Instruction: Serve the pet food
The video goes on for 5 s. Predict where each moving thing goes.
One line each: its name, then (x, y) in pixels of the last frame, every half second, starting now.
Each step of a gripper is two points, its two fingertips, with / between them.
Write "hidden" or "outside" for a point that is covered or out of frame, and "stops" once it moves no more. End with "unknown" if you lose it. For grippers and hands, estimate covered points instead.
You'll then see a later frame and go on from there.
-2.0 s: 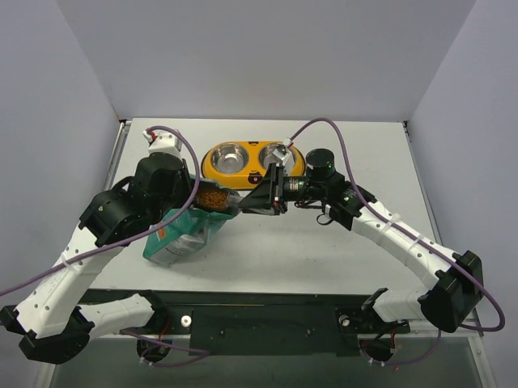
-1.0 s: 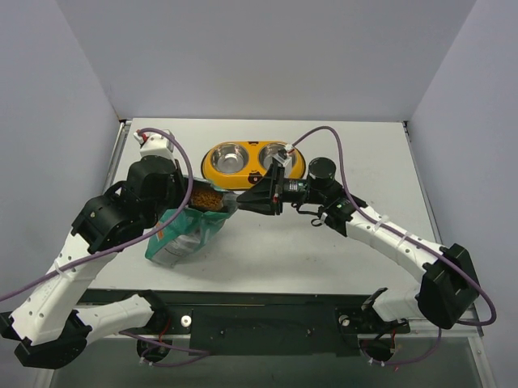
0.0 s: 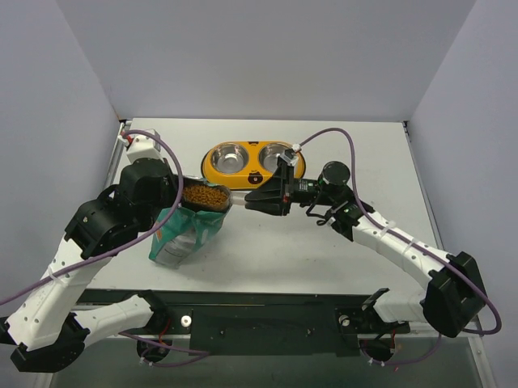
clear plastic scoop: (217, 196) (217, 186) (222, 198) (227, 194) (234, 185) (252, 170) (270, 154) (285, 144) (289, 160) (290, 166) (291, 164)
robot's right gripper: (245, 197)/(245, 203) (248, 186)/(247, 191) (250, 200)/(251, 204) (258, 193)/(258, 197) (265, 185)/(265, 190) (280, 164)/(279, 169) (300, 136)/(300, 141) (303, 151)/(303, 156) (303, 171)/(304, 176) (305, 166)/(309, 171) (296, 162)/(301, 165)

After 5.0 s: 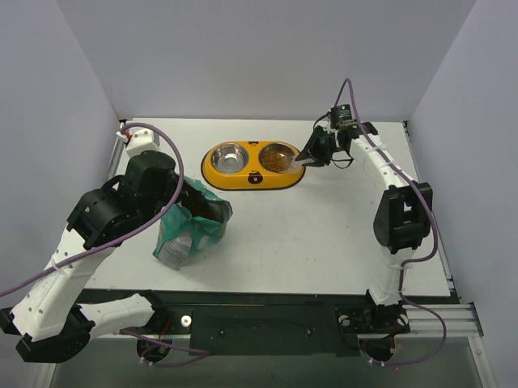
green pet food bag: (190, 222) (192, 222) (195, 222) (198, 222) (201, 222) (201, 222) (204, 222) (209, 222) (217, 225) (202, 226) (190, 226)
clear plastic scoop: (291, 164) (294, 165) (278, 174) (257, 184) (237, 193) (239, 193) (235, 194) (230, 195) (241, 206) (222, 200) (216, 193)
robot's left gripper: (178, 181)/(178, 181) (181, 182)/(181, 182) (186, 183)/(186, 183) (197, 180)/(197, 180) (198, 182)/(198, 182) (198, 182)/(198, 182) (200, 183)/(200, 183) (216, 184)/(216, 184) (238, 188)/(238, 188) (228, 187)/(228, 187) (198, 185)/(198, 185)
robot's right gripper: (297, 162)/(302, 165) (299, 162)/(306, 163) (307, 170)/(313, 172) (281, 213)/(285, 213) (261, 196)/(266, 197) (263, 196)/(268, 197) (267, 195)/(272, 196) (244, 198)/(251, 199) (253, 214)/(260, 212) (222, 210)/(227, 211) (224, 192)/(227, 196)

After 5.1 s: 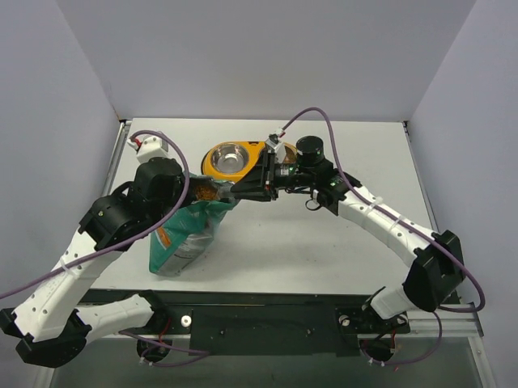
clear plastic scoop: (215, 191) (215, 191) (207, 188) (211, 188) (215, 187) (220, 181) (239, 150) (247, 135) (251, 152) (253, 163) (253, 164)
robot's left gripper: (192, 185)/(192, 185) (183, 185)/(183, 185) (175, 184)/(175, 184) (172, 185)/(172, 185) (174, 185)/(174, 185) (174, 185)/(174, 185) (161, 186)/(161, 186) (158, 188)/(158, 188) (157, 190)/(157, 190) (163, 187)/(163, 187) (161, 189)/(161, 189)
robot's right gripper: (232, 190)/(234, 194) (239, 189)/(241, 193) (230, 183)/(231, 189) (235, 183)/(236, 189) (248, 181)/(248, 186) (251, 180)/(251, 186) (269, 149)/(269, 154) (270, 135)/(270, 140) (267, 152)/(268, 157) (266, 161)/(269, 165) (257, 157)/(262, 159)

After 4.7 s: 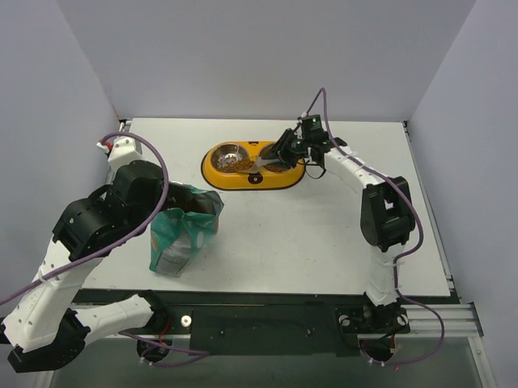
green pet food bag: (183, 227) (183, 227) (186, 227) (190, 225) (193, 225) (197, 224) (203, 225) (203, 225) (199, 225) (197, 225) (195, 225)
clear plastic scoop: (253, 165) (254, 163) (272, 160) (266, 180) (244, 199) (229, 199) (228, 203) (217, 201) (210, 196) (218, 192) (225, 190)
robot's left gripper: (163, 188)/(163, 188) (164, 190)/(164, 190) (170, 189)/(170, 189) (181, 186)/(181, 186) (189, 187)/(189, 187) (196, 188)/(196, 188) (214, 186)/(214, 186) (216, 186)/(216, 186) (209, 186)/(209, 186) (194, 186)/(194, 186) (190, 188)/(190, 188)
robot's right gripper: (263, 159)/(267, 163) (254, 157)/(260, 159) (268, 151)/(275, 152) (296, 172)/(302, 174) (273, 197)/(278, 197) (239, 198)/(246, 197) (242, 207)/(249, 204) (219, 218)/(225, 216) (215, 201)/(219, 204) (240, 184)/(243, 187) (252, 178)/(254, 183)

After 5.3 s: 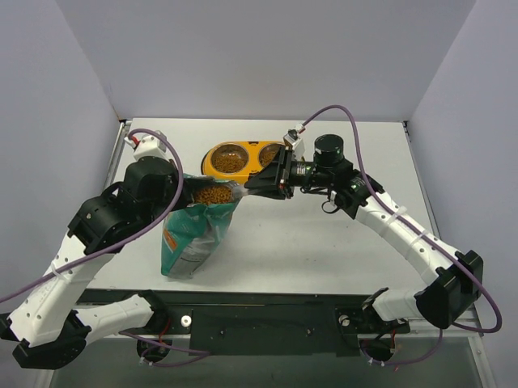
clear plastic scoop: (223, 193) (226, 189) (227, 181) (227, 178) (229, 169) (237, 148) (252, 128) (270, 121) (283, 135) (289, 154) (291, 164)
robot's left gripper: (191, 187)/(191, 187) (192, 186)/(192, 186) (189, 184)/(189, 184) (186, 183)/(186, 183) (173, 183)/(173, 183) (165, 182)/(165, 182) (164, 182)/(164, 182) (167, 182)/(167, 182) (170, 182)/(170, 182) (172, 181)/(172, 181) (173, 180)/(173, 180)
robot's right gripper: (245, 186)/(248, 190) (255, 179)/(257, 184) (258, 172)/(260, 178) (256, 171)/(257, 177) (258, 167)/(258, 173) (267, 149)/(266, 155) (280, 124)/(280, 130) (294, 121)/(294, 126) (307, 135)/(307, 140) (306, 162)/(308, 167) (304, 159)/(307, 164)

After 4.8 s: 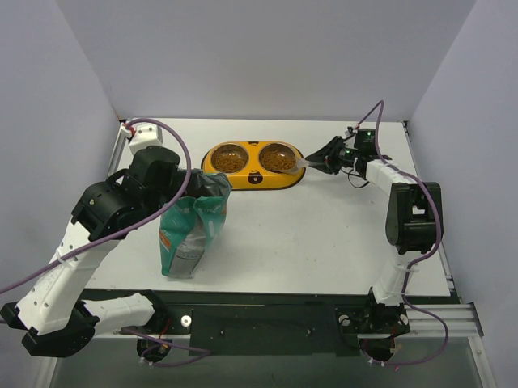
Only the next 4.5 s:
clear plastic scoop: (291, 165) (292, 163) (292, 160) (294, 154) (295, 152) (266, 159) (231, 181) (218, 194) (214, 198) (204, 195)
robot's left gripper: (173, 180)/(173, 180) (173, 179)/(173, 179) (174, 180)/(174, 180) (174, 182)/(174, 182) (180, 182)/(180, 182) (187, 182)/(187, 182) (190, 183)/(190, 183) (197, 185)/(197, 185) (213, 185)/(213, 185) (206, 182)/(206, 182)
robot's right gripper: (306, 161)/(309, 165) (302, 156)/(306, 159) (295, 152)/(301, 153) (295, 144)/(302, 145) (304, 142)/(311, 144) (292, 153)/(296, 155) (245, 179)/(251, 179) (228, 196)/(235, 193) (225, 211)/(231, 207) (201, 206)/(206, 207)

